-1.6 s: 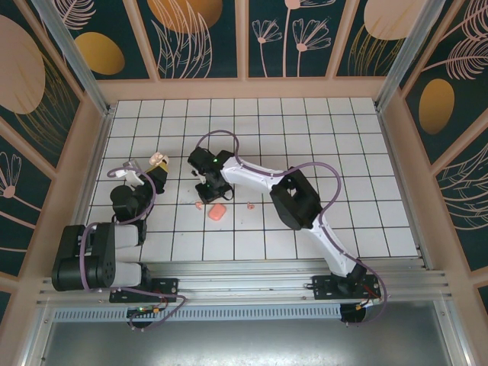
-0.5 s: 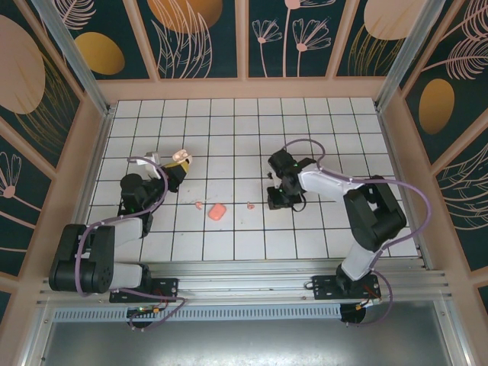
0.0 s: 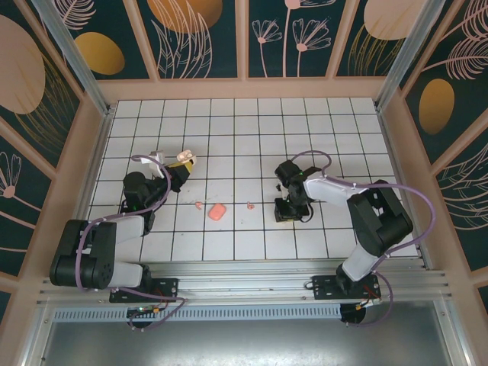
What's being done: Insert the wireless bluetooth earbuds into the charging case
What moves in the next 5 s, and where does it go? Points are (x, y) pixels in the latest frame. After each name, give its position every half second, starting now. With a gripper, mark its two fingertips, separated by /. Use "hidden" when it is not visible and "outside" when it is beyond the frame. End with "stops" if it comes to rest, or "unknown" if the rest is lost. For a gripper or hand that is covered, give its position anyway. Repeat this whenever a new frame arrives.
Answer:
pale pink earbud: (287, 220) (284, 220) (282, 221) (281, 222) (281, 222) hidden (278, 221) stops
robot's right gripper: (280, 220)/(287, 220) (275, 210)/(283, 210) (273, 217)/(280, 216) (266, 223)/(273, 222) (281, 227)/(290, 229) (275, 225)/(284, 226) (271, 218)/(280, 219) (275, 218)/(283, 218) (271, 216)/(279, 217) stops

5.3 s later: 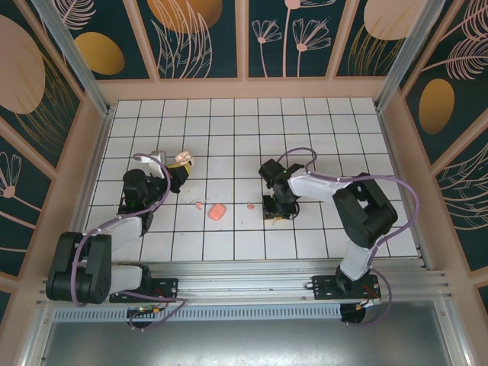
open pale pink charging case: (185, 159) (194, 160) (210, 168) (226, 182) stops
pale pink earbud: (274, 220) hidden hidden hidden (224, 182) (222, 181) (222, 181) (222, 181) (222, 181) (221, 181) hidden
robot's left gripper: (184, 165)/(187, 165) (185, 165)/(188, 165) (210, 173)/(212, 175) (225, 188)/(226, 192) stops
robot's right gripper: (269, 218)/(277, 218) (270, 218)/(275, 217) (258, 180)/(262, 180) (234, 173)/(236, 170) (224, 183)/(226, 180) (222, 184)/(224, 181) (221, 185)/(223, 181) (224, 183)/(226, 179) (222, 186)/(224, 182) (219, 185)/(221, 181) (218, 184)/(219, 180)

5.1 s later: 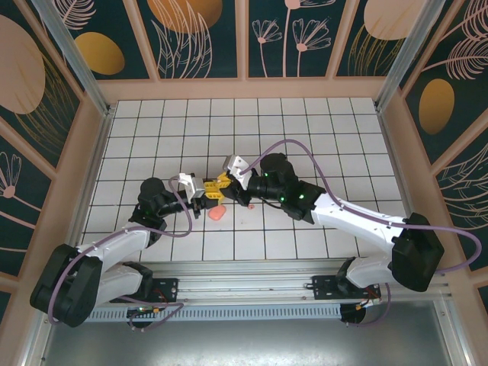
open pale pink charging case: (223, 182) (222, 182) (222, 181) (222, 180) (223, 177) (223, 173) (223, 169) stops
pale pink earbud: hidden hidden hidden (221, 181) (223, 179) (238, 187) (259, 200) (258, 200) hidden hidden hidden
robot's left gripper: (224, 188)/(225, 192) (224, 189)/(225, 193) (224, 189)/(225, 193) (223, 184)/(224, 188) (223, 181)/(224, 185) (223, 181)/(224, 185) (220, 172)/(222, 175) stops
robot's right gripper: (217, 185)/(219, 181) (218, 187)/(220, 182) (219, 188)/(221, 182) (220, 185)/(223, 177) (221, 184)/(224, 174) (220, 185)/(224, 174) (233, 173)/(240, 165) (258, 196)/(267, 194) (256, 200)/(265, 199) (258, 200)/(266, 198) (263, 202)/(270, 201)

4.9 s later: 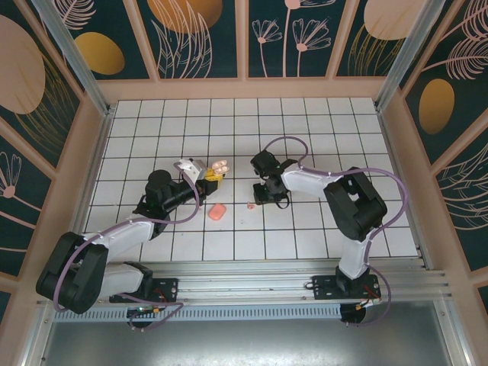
robot's right gripper: (261, 200)/(268, 199) (275, 212)/(282, 211) (268, 200)/(277, 199) (263, 203)/(271, 202) (264, 204)/(272, 203) (265, 201)/(274, 200) (267, 204)/(276, 204) (265, 206)/(273, 207) (264, 205)/(271, 206) stops

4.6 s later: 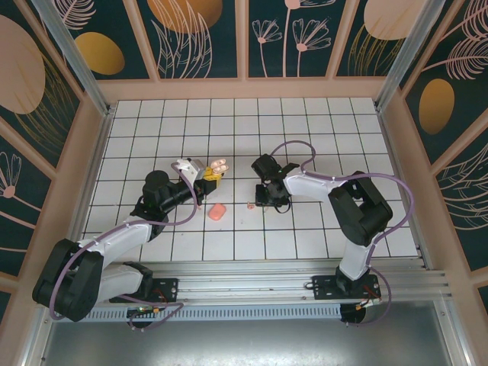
open pale pink charging case: (219, 166) (220, 167) (221, 168) (227, 174) stops
pale pink earbud: (266, 207) hidden hidden hidden (228, 173) (227, 173) (226, 173) (225, 173) (225, 174) stops
robot's left gripper: (217, 172)/(219, 175) (216, 172)/(219, 175) (217, 172)/(220, 175) (225, 179)/(227, 182) (229, 181)/(230, 185) stops
robot's right gripper: (261, 202)/(269, 203) (263, 205)/(269, 205) (265, 203)/(269, 203) (257, 173)/(260, 173) (235, 169)/(237, 167) (226, 178)/(228, 175) (225, 174)/(227, 171) (225, 174)/(226, 171) (224, 175)/(226, 172) (228, 178)/(229, 175) (229, 179)/(230, 175)

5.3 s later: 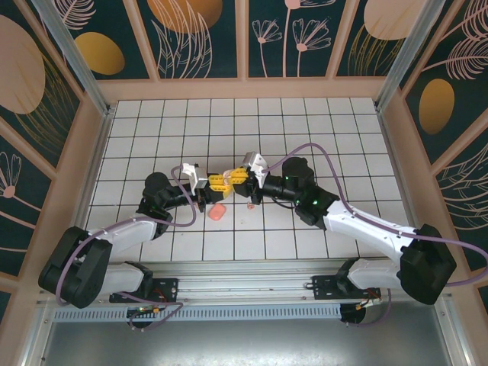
robot's right gripper: (229, 180)/(230, 176) (227, 181)/(229, 177) (227, 184)/(228, 180) (228, 187)/(228, 182) (228, 189)/(229, 182) (228, 191)/(229, 182) (230, 193)/(233, 180) (233, 190)/(237, 176) (238, 185)/(243, 172) (242, 176)/(250, 166) (230, 176)/(241, 167)

